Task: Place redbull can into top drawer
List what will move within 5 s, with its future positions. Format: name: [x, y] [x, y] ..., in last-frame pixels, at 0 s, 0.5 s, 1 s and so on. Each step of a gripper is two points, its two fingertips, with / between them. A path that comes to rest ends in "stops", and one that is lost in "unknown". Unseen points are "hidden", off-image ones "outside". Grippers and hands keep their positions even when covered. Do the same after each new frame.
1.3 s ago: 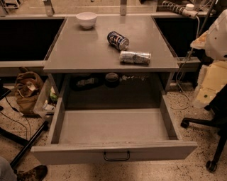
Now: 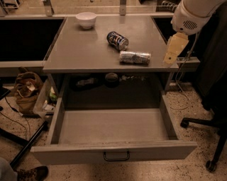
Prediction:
silver Red Bull can: [135, 58] [135, 58] [135, 58] [135, 58] [135, 58] [135, 58] [135, 57] [136, 56] [140, 56] [139, 63] [138, 78]
robot gripper: [166, 66]/[170, 40] [164, 65]/[167, 40] [154, 64]/[158, 41] [145, 63]/[149, 43] [137, 65]/[142, 44] [132, 67]/[137, 46] [132, 64]/[136, 49] [133, 61]/[137, 50] [136, 62]/[139, 51] [136, 69]/[139, 58] [134, 84]/[138, 73]

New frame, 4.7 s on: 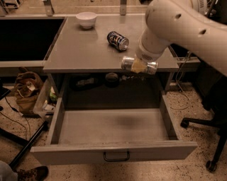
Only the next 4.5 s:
silver Red Bull can: [139, 65] [137, 84] [136, 92] [132, 97] [122, 109] [117, 113] [115, 116] [115, 119] stops
robot gripper: [136, 72]/[139, 60] [134, 90]/[137, 80] [132, 98]/[136, 87] [128, 103]/[132, 92] [119, 115]/[123, 105] [114, 118]/[119, 108] [112, 121]/[117, 111] [112, 124]/[117, 115] stops

